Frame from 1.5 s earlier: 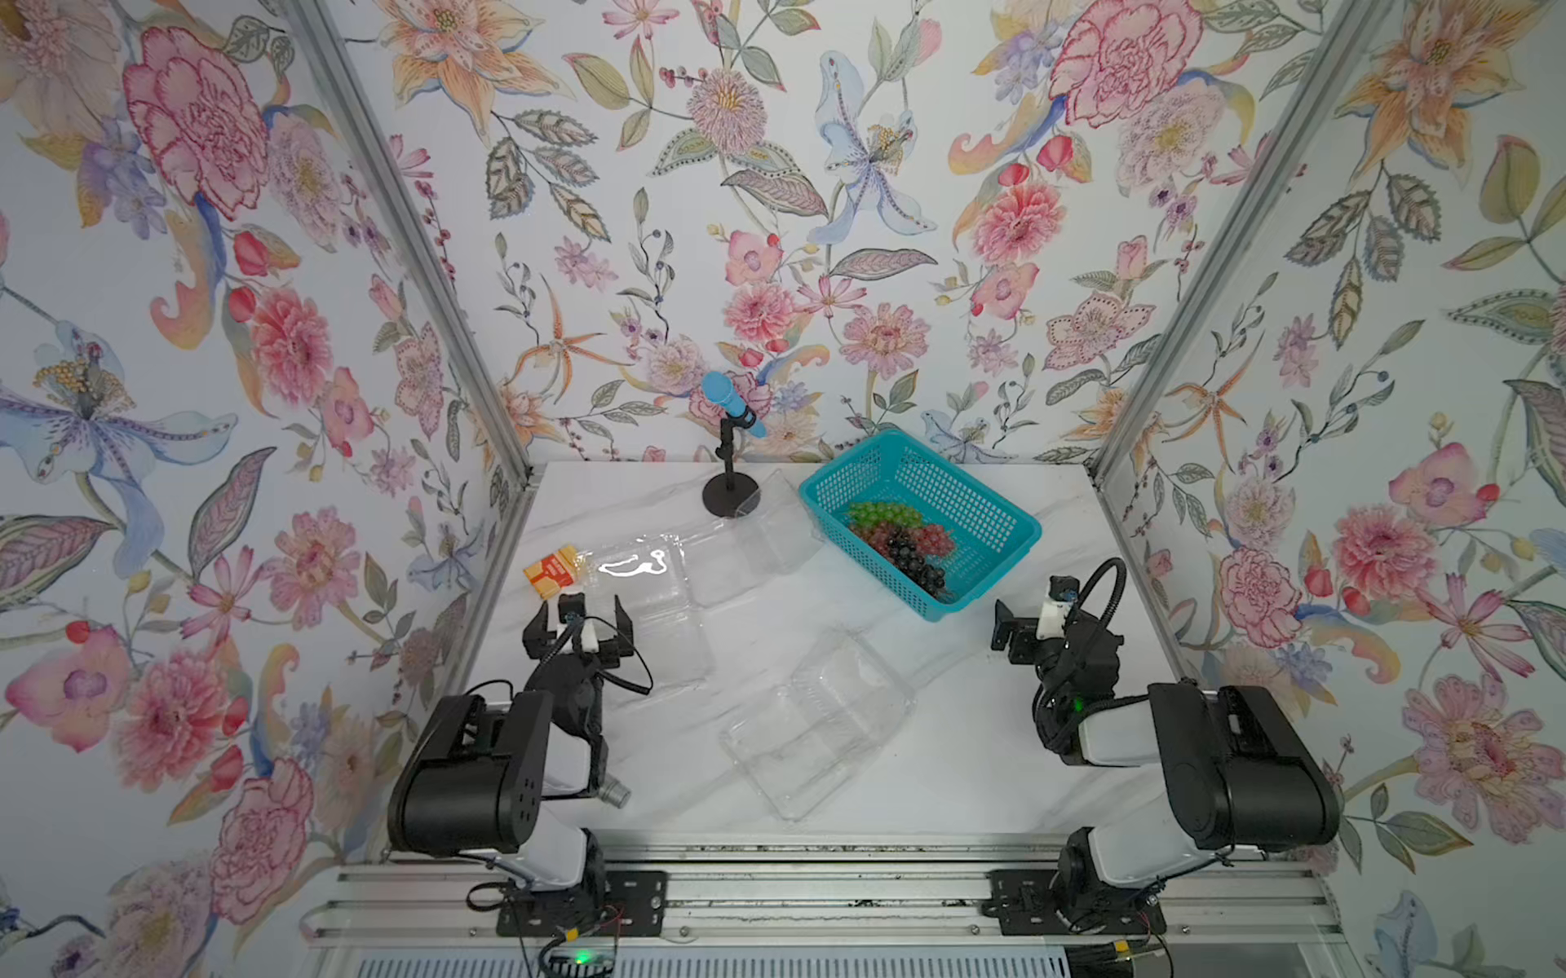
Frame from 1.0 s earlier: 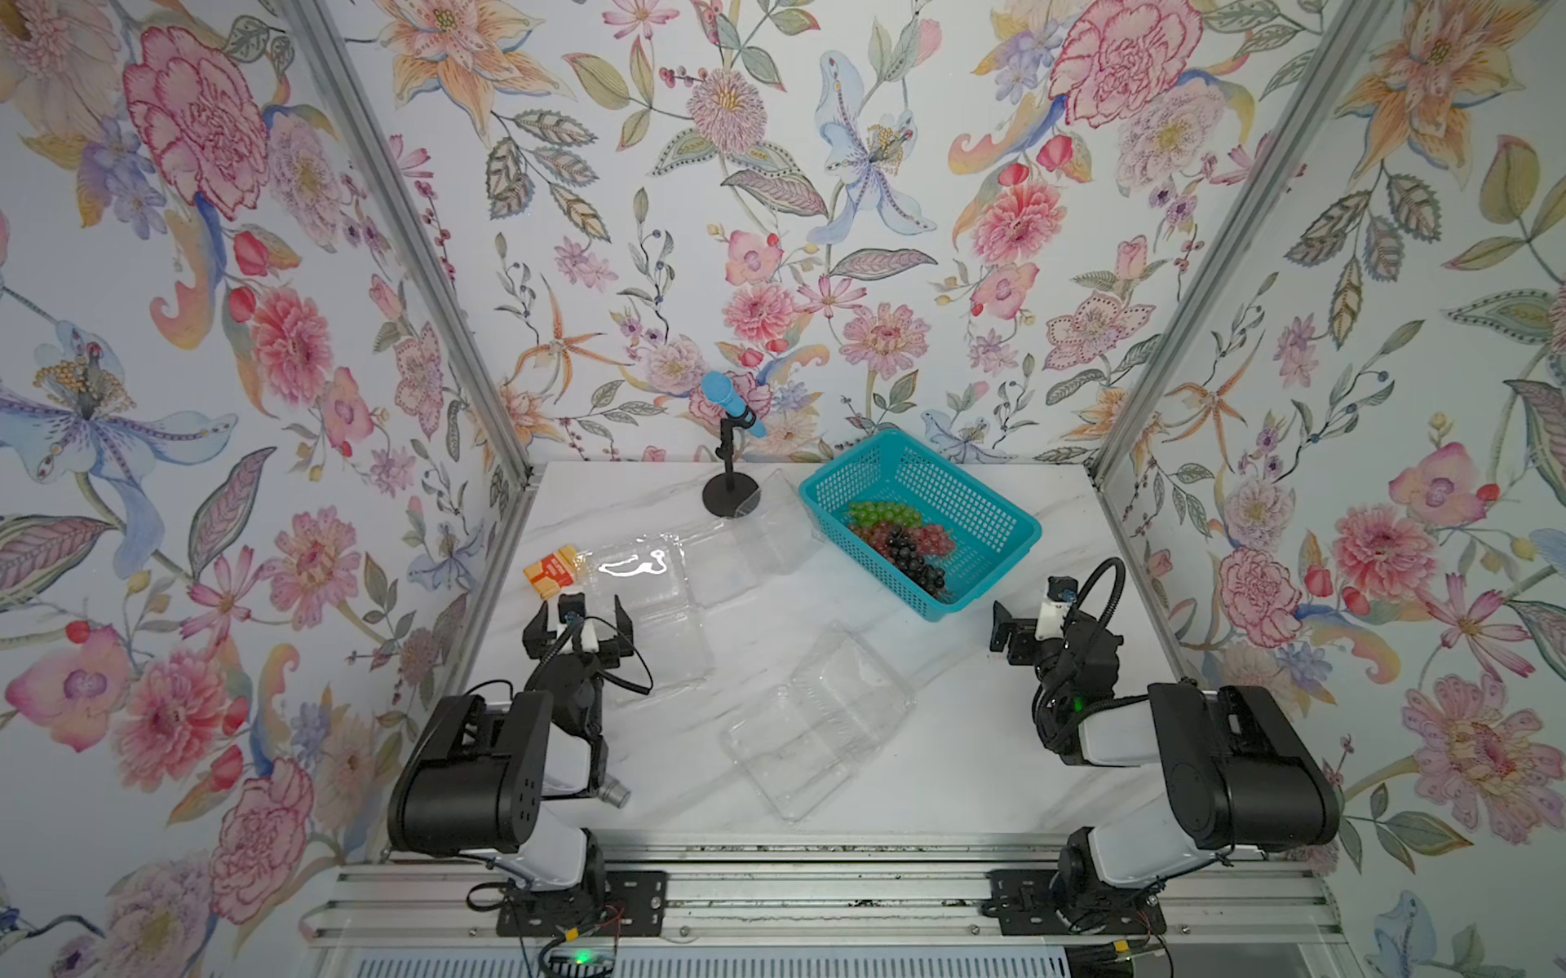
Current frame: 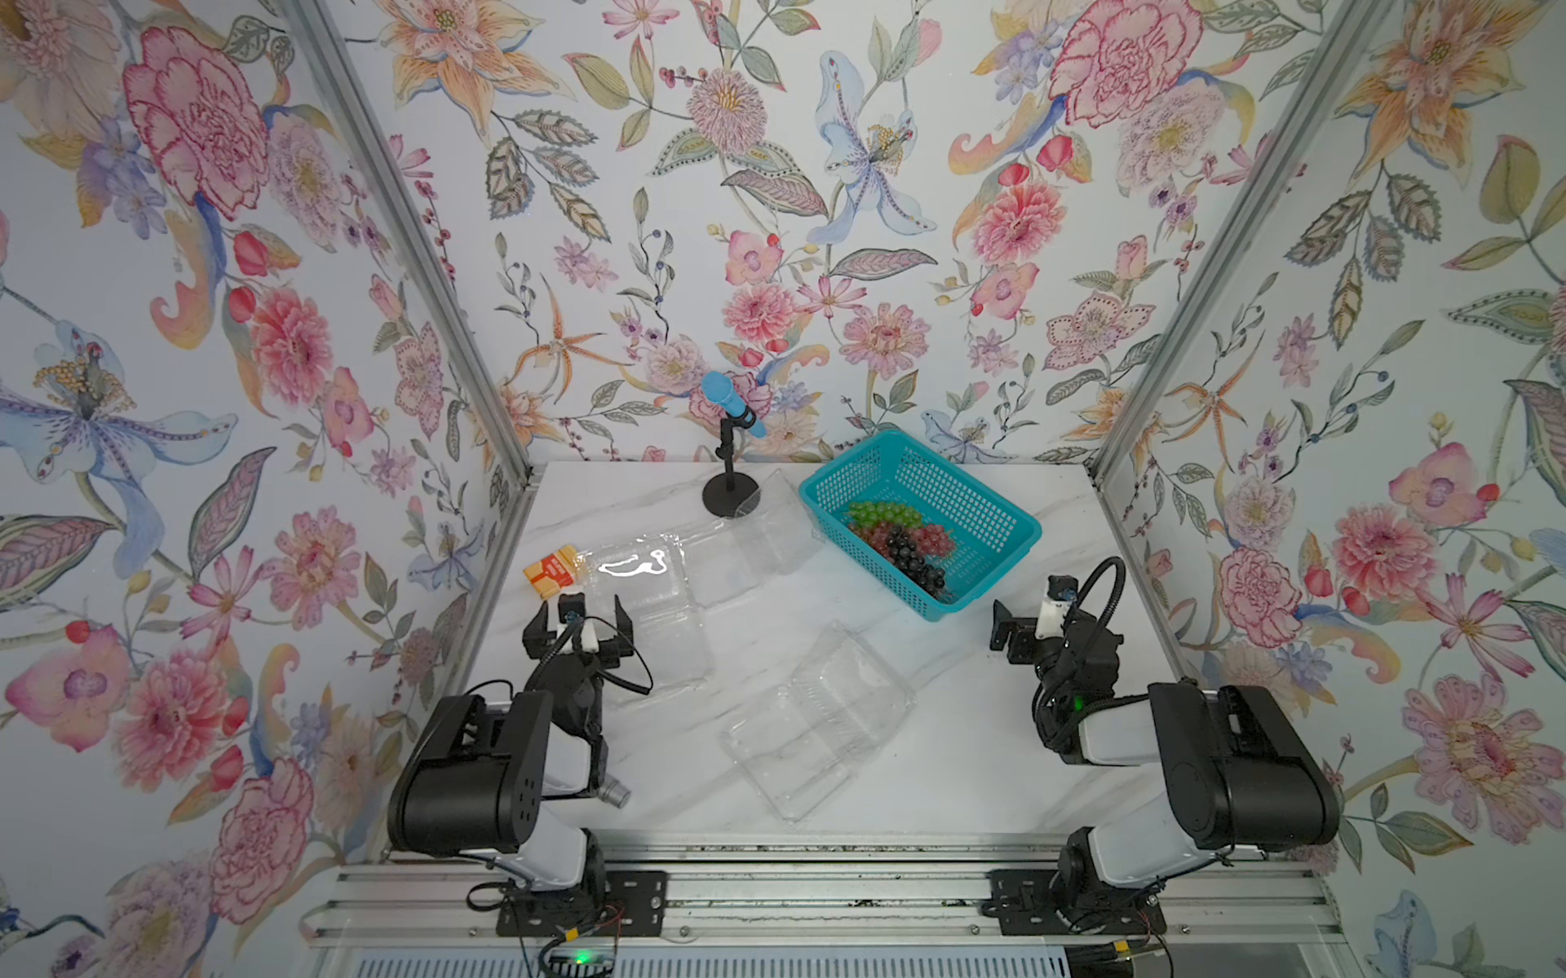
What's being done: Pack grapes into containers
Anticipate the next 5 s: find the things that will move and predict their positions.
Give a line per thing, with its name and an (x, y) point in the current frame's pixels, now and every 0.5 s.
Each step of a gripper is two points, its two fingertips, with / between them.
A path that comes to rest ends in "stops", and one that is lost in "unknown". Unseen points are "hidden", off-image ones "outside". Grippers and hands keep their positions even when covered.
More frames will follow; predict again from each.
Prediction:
clear clamshell container: (817, 721) (817, 721) (817, 721) (817, 721) (818, 719) (814, 706) (801, 680) (789, 662) (778, 644) stops
robot's left gripper: (548, 604)/(615, 599) (546, 602)/(613, 596) (541, 572)/(608, 559) (558, 553)/(630, 546) (623, 504)/(693, 512) (655, 530)/(721, 541) (663, 538)/(729, 549) (665, 536)/(731, 547) (670, 531)/(737, 544) (698, 525)/(762, 542) (716, 528)/(778, 547)
robot's right gripper: (996, 604)/(1057, 605) (1031, 546)/(1094, 563) (977, 553)/(1033, 566) (885, 560)/(943, 543) (825, 640)/(864, 603) (834, 633)/(855, 615) (847, 606)/(859, 603) (859, 595)/(867, 597) (869, 552)/(916, 567) (979, 551)/(1032, 579) (986, 568)/(1013, 583)

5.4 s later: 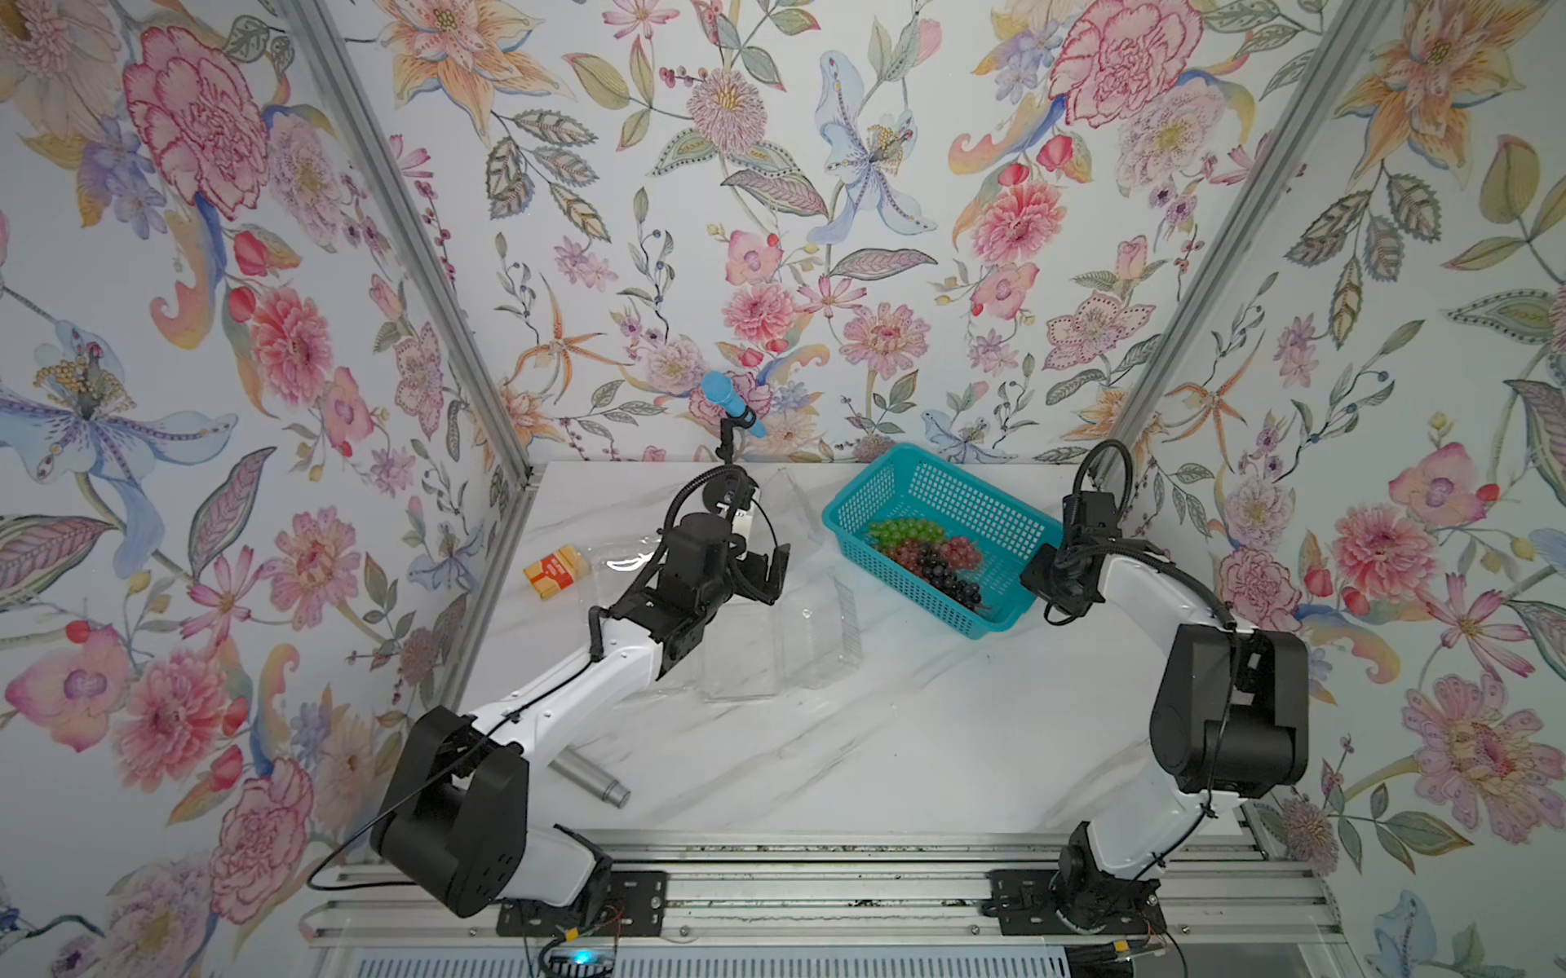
teal plastic basket: (947, 535) (962, 551) (971, 555) (974, 555) (974, 555) (985, 561) (1013, 576) (1032, 584) (1037, 583) stops
red grape bunch: (957, 555) (976, 569) (981, 572) (981, 572) (984, 574) (986, 575) hidden hidden hidden hidden (1045, 611)
black grape bunch: (949, 579) (967, 595) (971, 599) (971, 599) (973, 599) (981, 606) (1000, 625) (1011, 635) stops
green grape bunch: (908, 533) (927, 547) (932, 550) (932, 550) (935, 549) (937, 548) hidden hidden hidden hidden (1006, 570)
dark red grape bunch: (913, 555) (930, 569) (935, 572) (935, 572) (936, 572) (945, 578) (966, 594) (979, 603) stops
robot's left gripper: (729, 529)/(789, 549) (779, 518)/(836, 538) (826, 508)/(882, 516) (839, 528)/(893, 525) (847, 537)/(901, 531) (866, 533)/(919, 528) (901, 532)/(954, 530) (901, 498)/(955, 505) (802, 469)/(863, 475) (783, 540)/(841, 547) (806, 521)/(865, 532)
robot's right gripper: (1029, 581)/(1050, 595) (1041, 581)/(1095, 613) (983, 520)/(1042, 535) (973, 528)/(1031, 538) (996, 547)/(1054, 561) (990, 571)/(1050, 584) (946, 588)/(1003, 606) (957, 574)/(1013, 593) (908, 586)/(961, 588) (918, 550)/(961, 560) (939, 524)/(990, 544)

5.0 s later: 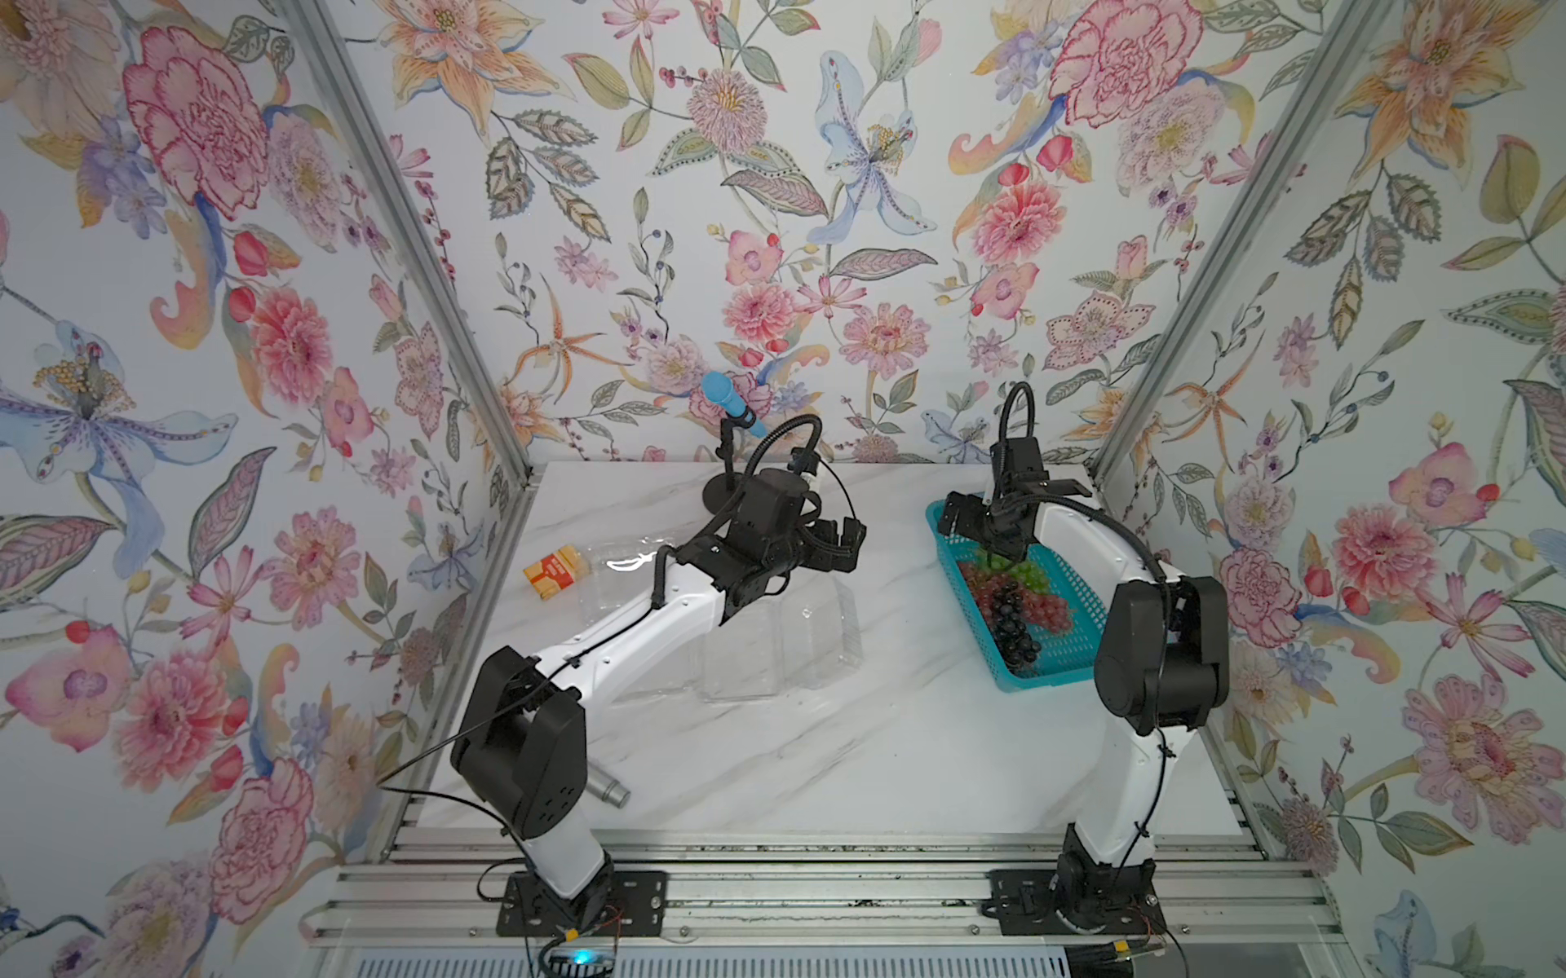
red grape bunch: (1045, 611) (1045, 611) (1045, 611) (1012, 599) stops
green grape bunch: (1006, 570) (1006, 570) (1006, 570) (990, 561) (981, 559) stops
dark red grape bunch: (984, 594) (984, 594) (984, 594) (968, 585) (957, 580) stops
robot's left gripper: (806, 521)/(865, 532) (843, 522)/(901, 549) (872, 526)/(927, 562) (872, 527)/(927, 563) (873, 527)/(928, 564) (880, 531)/(934, 569) (884, 534)/(938, 573) (880, 541)/(934, 581) (878, 544)/(930, 584) stops
robot's right gripper: (939, 524)/(990, 544) (1045, 543)/(1098, 575) (1033, 576)/(1081, 611) (993, 575)/(1041, 605) (987, 556)/(1034, 585) (1022, 569)/(1057, 598) (1019, 578)/(1040, 597) (1021, 575)/(1037, 589) (1018, 578)/(1032, 589) stops

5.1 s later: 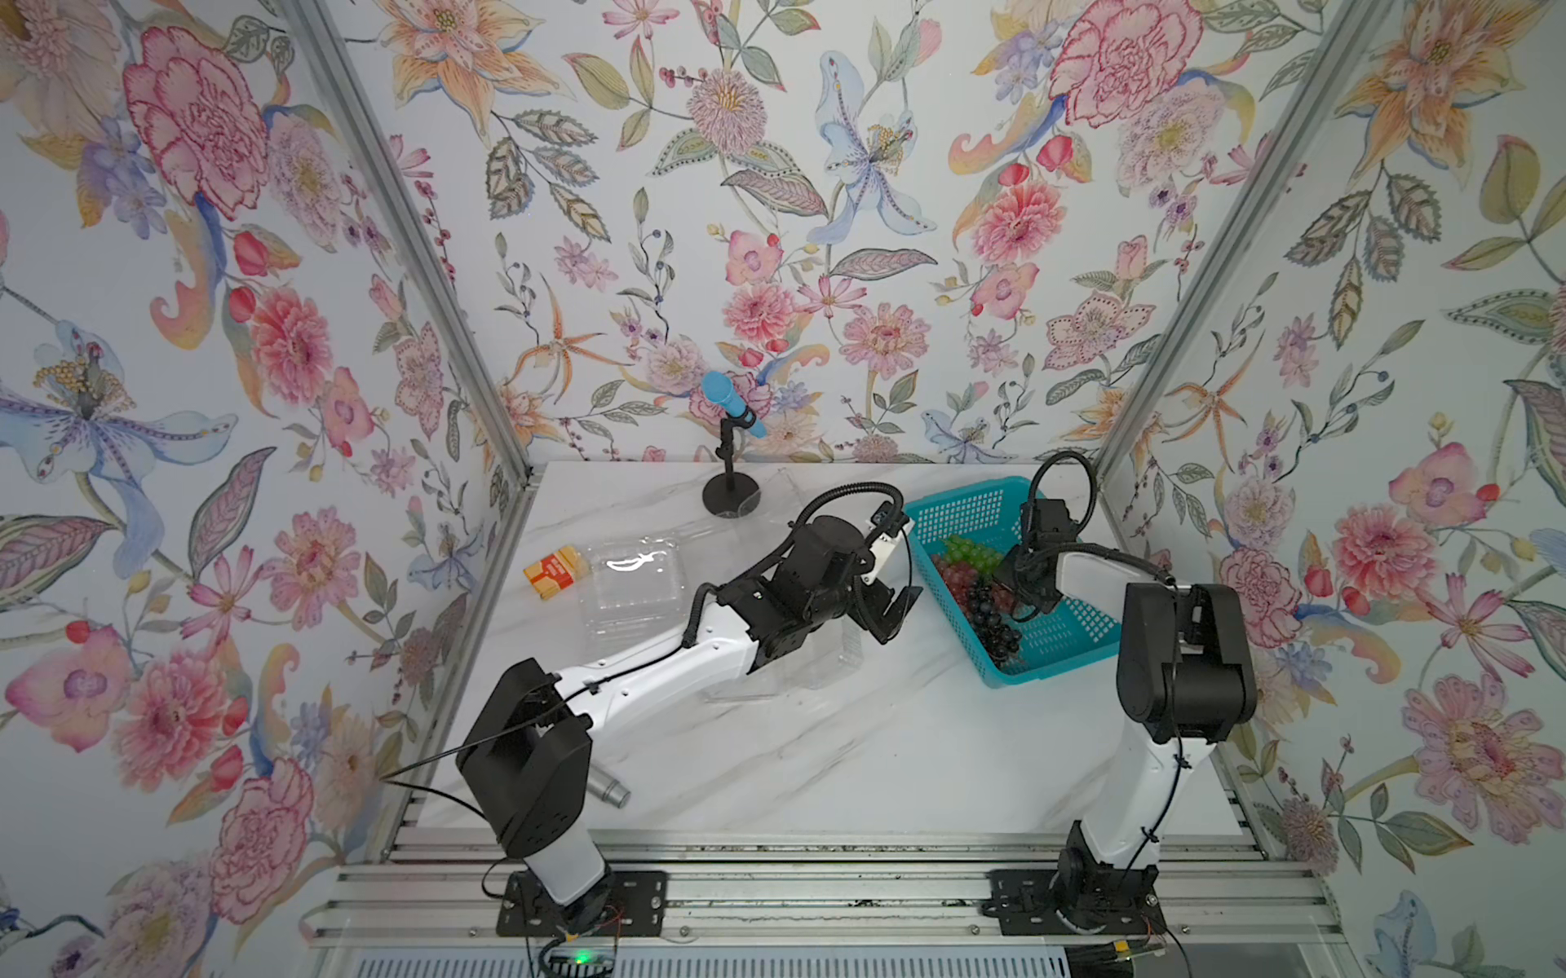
red grape bunch: (1003, 594) (1003, 594) (1011, 584) (1011, 570) (984, 534) (908, 526) (825, 558) (810, 621) (832, 631) stops
robot's left gripper: (869, 547)/(920, 592) (865, 550)/(917, 595) (863, 548)/(915, 593) (839, 528)/(894, 567) (800, 516)/(857, 550) (743, 524)/(804, 548) (714, 553)/(776, 571) (709, 565)/(771, 582) (714, 569)/(775, 584) (726, 560)/(787, 574) (757, 566)/(815, 591)
robot's right gripper: (1016, 584)/(1020, 587) (1019, 586)/(1020, 586) (1033, 569)/(1034, 570) (1032, 549)/(1033, 550) (1006, 500)/(1008, 500) (923, 455)/(924, 456) (819, 510)/(820, 510) (826, 597)/(828, 597) (869, 616)/(870, 616) (868, 615)/(869, 615) (856, 610)/(876, 614)

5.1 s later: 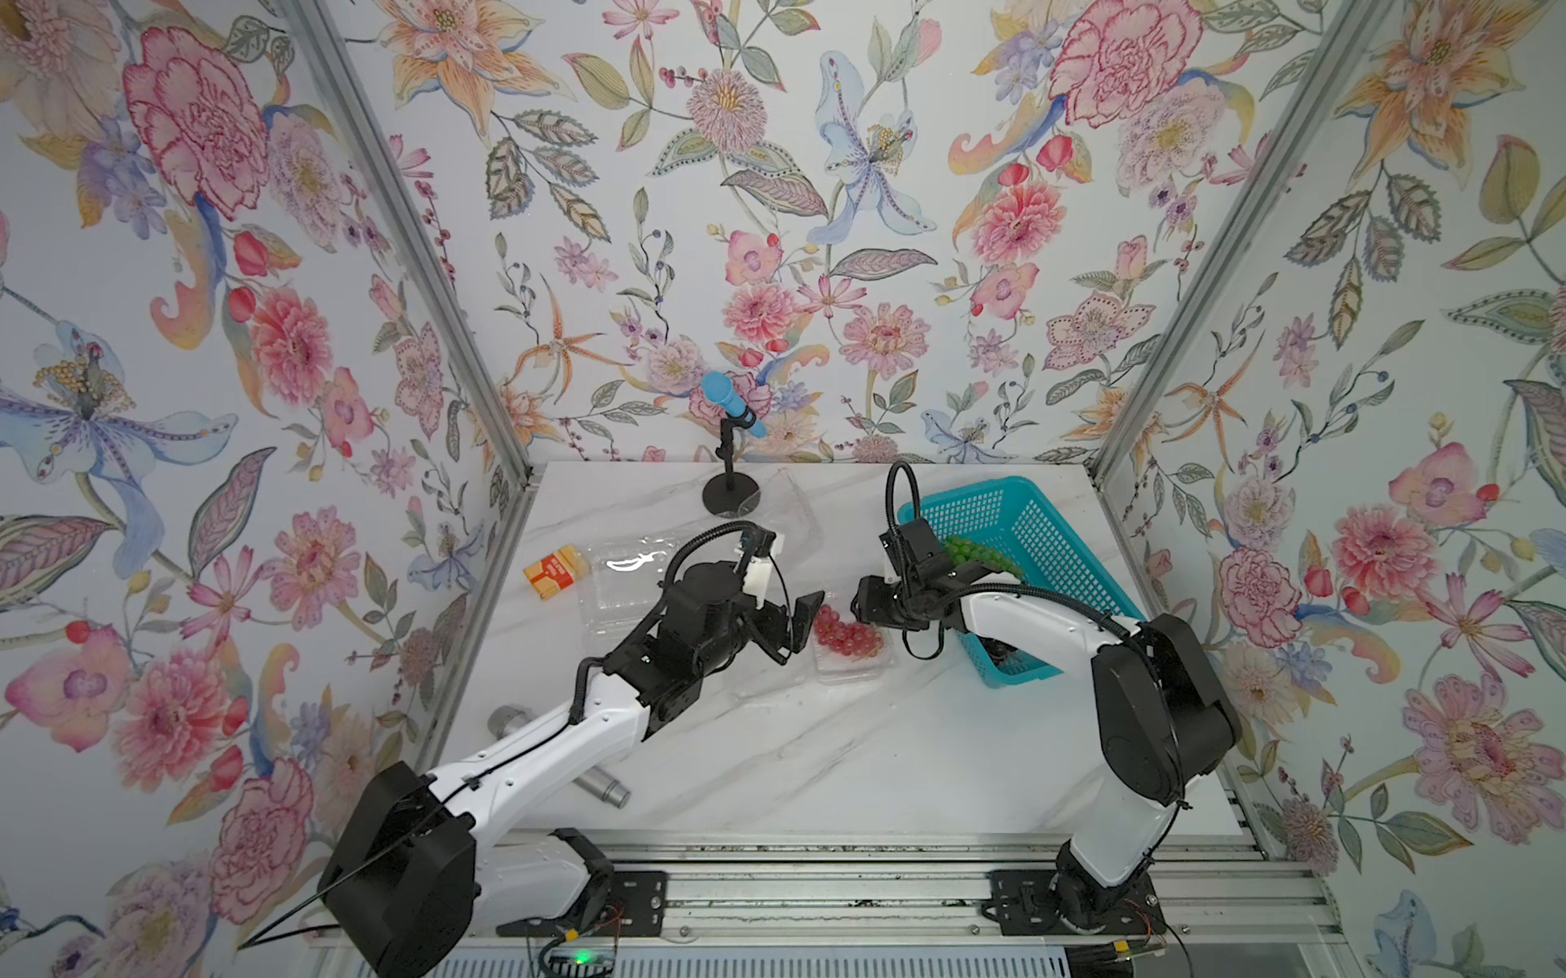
black grape bunch: (998, 631) (994, 625) (991, 621) (992, 622) (998, 624) (1005, 626) (1003, 626) (1001, 626) (1001, 618) (1003, 580) (1001, 561)
robot's left gripper: (765, 568)/(823, 596) (777, 565)/(834, 600) (815, 552)/(871, 592) (841, 552)/(895, 594) (845, 548)/(899, 591) stops
robot's right gripper: (853, 607)/(881, 611) (861, 573)/(913, 585) (979, 544)/(1034, 567) (968, 603)/(1024, 621) (985, 614)/(1044, 629) (1007, 603)/(1066, 622) (979, 597)/(1037, 614) (980, 626)/(1029, 641) (981, 628)/(1006, 637) (985, 585)/(1006, 594) (982, 561)/(1003, 571)

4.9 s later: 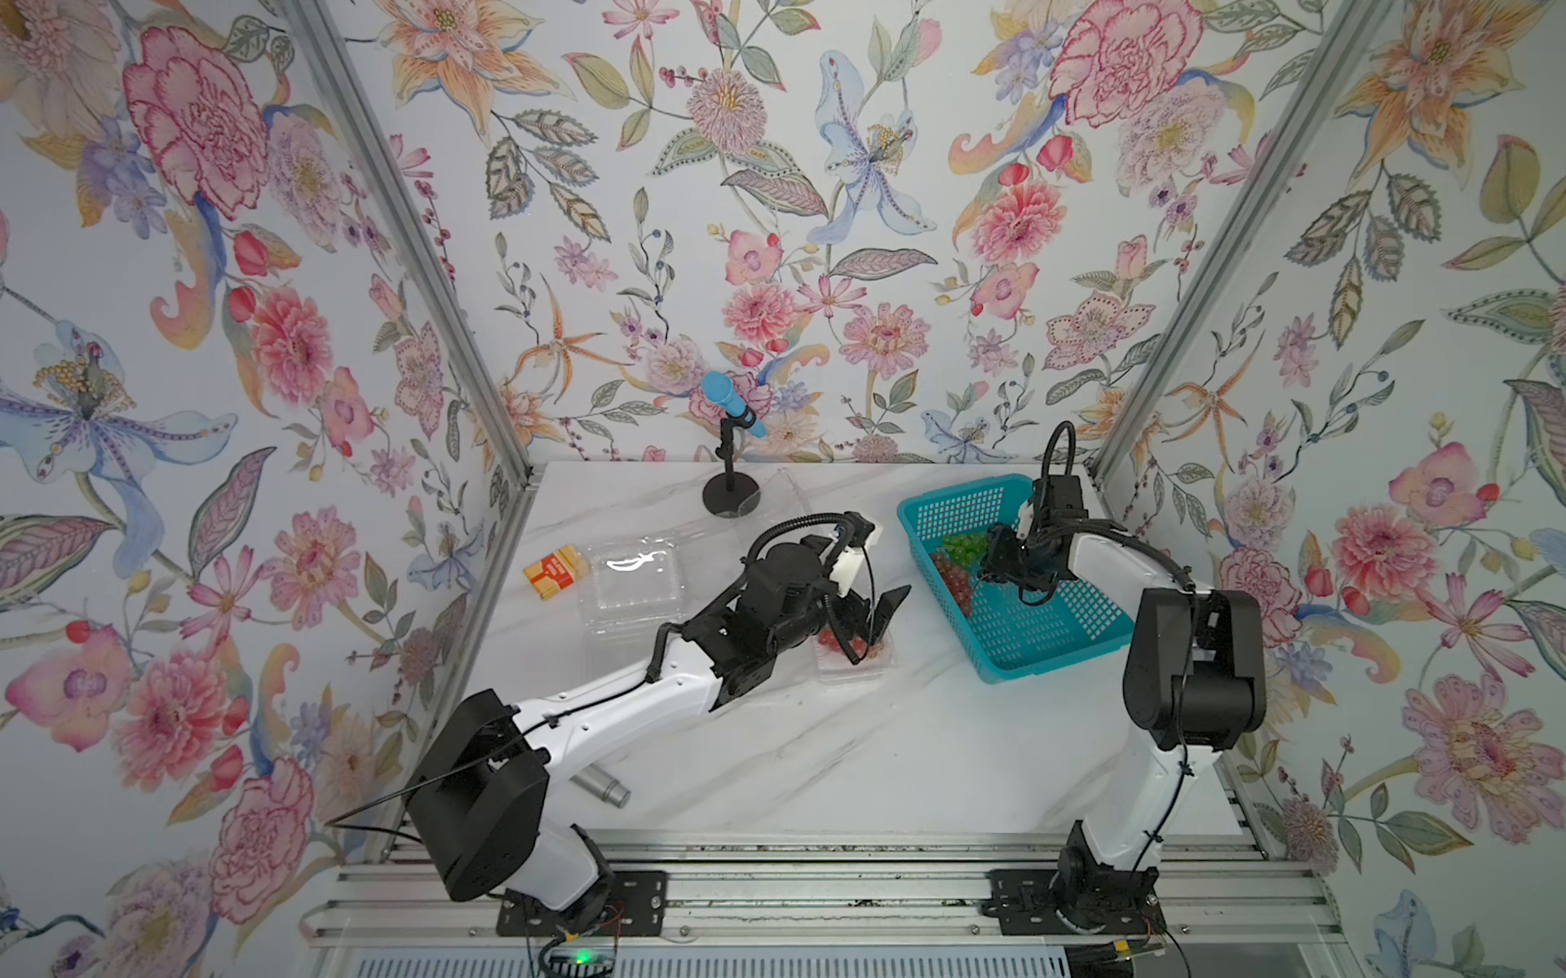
black grape bunch: (1001, 562) (1003, 557) (1006, 575) (1004, 575) (1003, 575) (1003, 575) (1003, 573) (996, 562) (987, 549) (957, 536) (893, 523)
robot's left gripper: (855, 547)/(909, 591) (851, 548)/(906, 591) (850, 551)/(904, 594) (854, 550)/(908, 594) (856, 550)/(909, 595) (856, 550)/(909, 595) (857, 552)/(911, 597) (859, 553)/(913, 599) (857, 554)/(911, 599) (835, 549)/(891, 587) (795, 562)/(852, 596)
robot's right gripper: (983, 563)/(1003, 573) (986, 555)/(1015, 569) (990, 561)/(1029, 580) (980, 592)/(1017, 614) (980, 595)/(1003, 617) (984, 599)/(995, 611) (991, 602)/(994, 605) (998, 603)/(999, 604) (1007, 564)/(1008, 564) (971, 504)/(972, 504) (886, 515)/(887, 515)

